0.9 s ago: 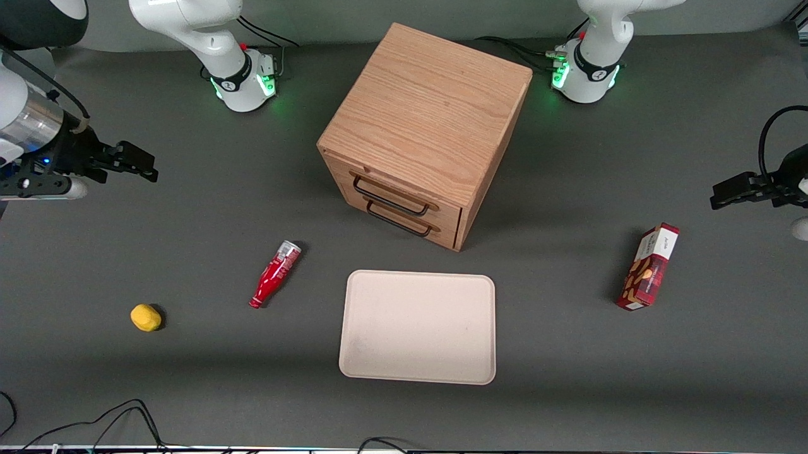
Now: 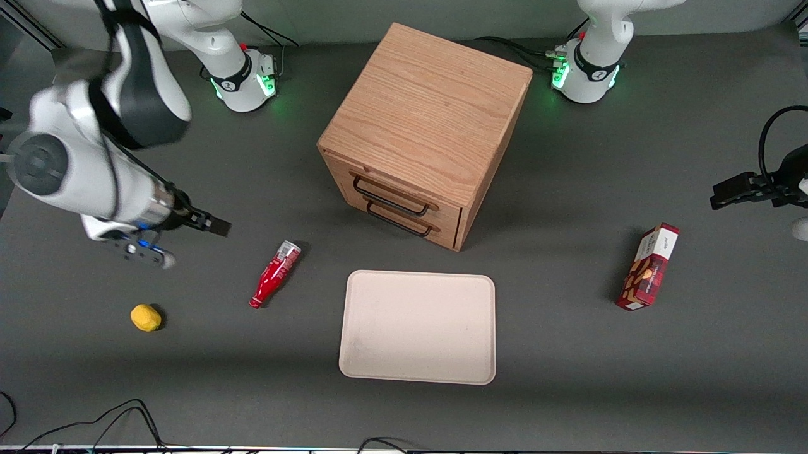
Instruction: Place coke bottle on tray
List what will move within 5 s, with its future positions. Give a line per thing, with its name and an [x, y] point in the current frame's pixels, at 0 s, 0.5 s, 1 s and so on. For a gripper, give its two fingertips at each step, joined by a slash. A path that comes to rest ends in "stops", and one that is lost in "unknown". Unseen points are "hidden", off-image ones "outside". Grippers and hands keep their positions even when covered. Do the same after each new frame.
red coke bottle: [275, 272] [275, 272] [275, 272] [275, 272] [276, 272] [255, 264] [209, 236] [243, 253] [290, 279] [341, 313] [353, 321]
gripper: [189, 216]/[226, 230] [243, 250]/[271, 268] [257, 261]/[281, 280] [265, 267]/[285, 284] [271, 270]/[285, 281] [248, 262]/[264, 275] [188, 223]/[209, 236] [180, 223]/[204, 236] [297, 285]/[320, 292] [331, 315]/[352, 317] [344, 321]/[364, 323]

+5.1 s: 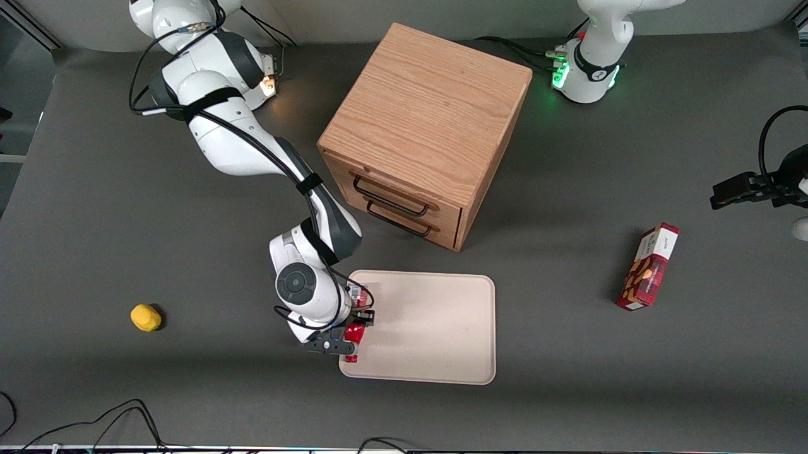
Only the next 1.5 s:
gripper: [347, 322]/[367, 324] [341, 324]/[371, 327] [327, 323]/[361, 327] [261, 265]/[301, 270]

